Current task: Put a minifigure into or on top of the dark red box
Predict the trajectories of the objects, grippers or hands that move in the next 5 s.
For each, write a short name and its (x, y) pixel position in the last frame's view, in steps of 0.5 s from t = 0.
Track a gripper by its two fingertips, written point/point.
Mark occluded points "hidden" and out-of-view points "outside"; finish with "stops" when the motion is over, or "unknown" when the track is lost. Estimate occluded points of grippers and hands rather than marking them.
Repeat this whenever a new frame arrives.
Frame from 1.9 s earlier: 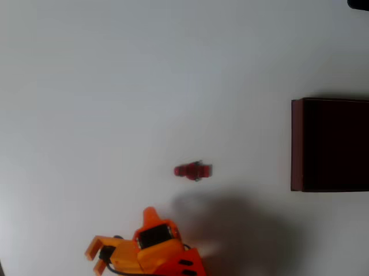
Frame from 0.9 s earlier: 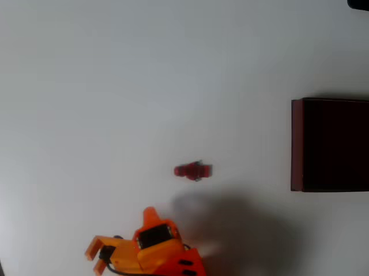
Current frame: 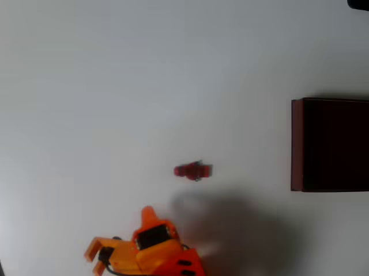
gripper: (151, 212)/(150, 210) (144, 214)/(135, 194) (133, 209)/(117, 175) (162, 203)/(157, 164) (188, 178)/(191, 145) (199, 175)/(203, 142) (211, 192)/(216, 161) (201, 190)/(203, 159) (203, 188)/(204, 158) stops

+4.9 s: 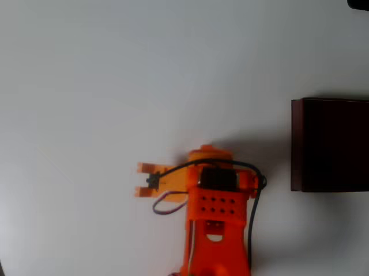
red minifigure: hidden hidden hidden hidden (251, 150) hidden hidden hidden (350, 137) stops
gripper: (204, 186)/(205, 157) (206, 185)/(207, 170) (206, 186)/(206, 180) (204, 168)/(204, 161) (269, 161)/(272, 154) (329, 136)/(332, 130) (357, 143)/(364, 134) (339, 136)/(356, 110) (257, 158)/(268, 126) (164, 193)/(164, 185) (156, 214)/(156, 214)

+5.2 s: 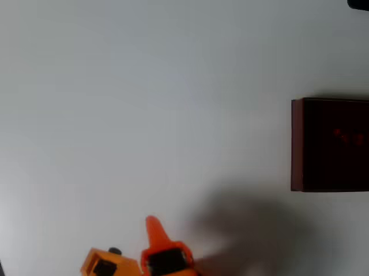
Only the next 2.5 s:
gripper: (151, 217)/(151, 217) (142, 216)/(142, 216) (132, 219)/(132, 219) stops

